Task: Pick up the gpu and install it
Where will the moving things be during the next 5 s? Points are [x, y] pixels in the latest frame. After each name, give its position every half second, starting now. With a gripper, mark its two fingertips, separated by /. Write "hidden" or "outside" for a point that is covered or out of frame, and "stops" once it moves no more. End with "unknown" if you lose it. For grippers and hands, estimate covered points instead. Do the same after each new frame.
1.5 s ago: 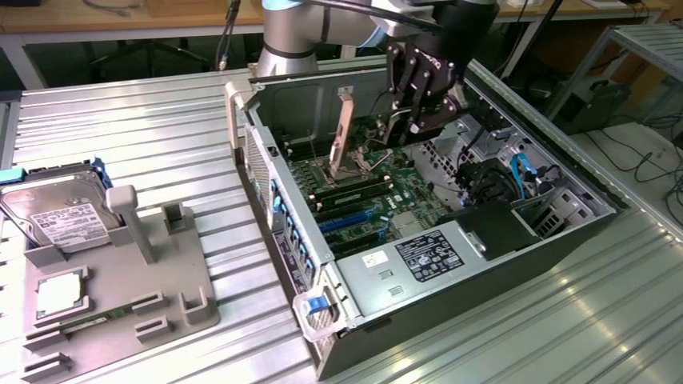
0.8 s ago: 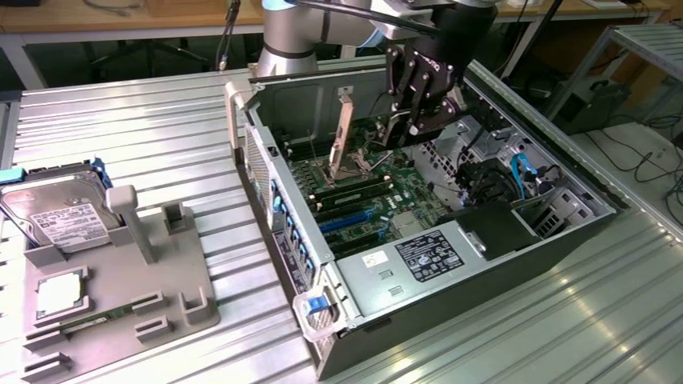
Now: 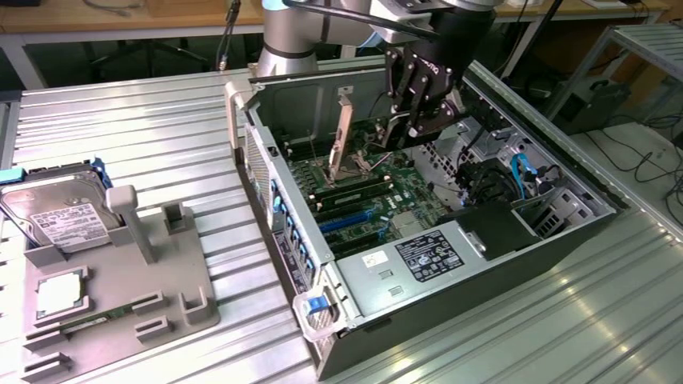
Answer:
gripper: [396, 135]/[404, 144] [396, 136]/[403, 145] [396, 137]/[403, 146] [395, 138]/[403, 147] [394, 140]/[401, 150] [392, 143]/[399, 152] stops

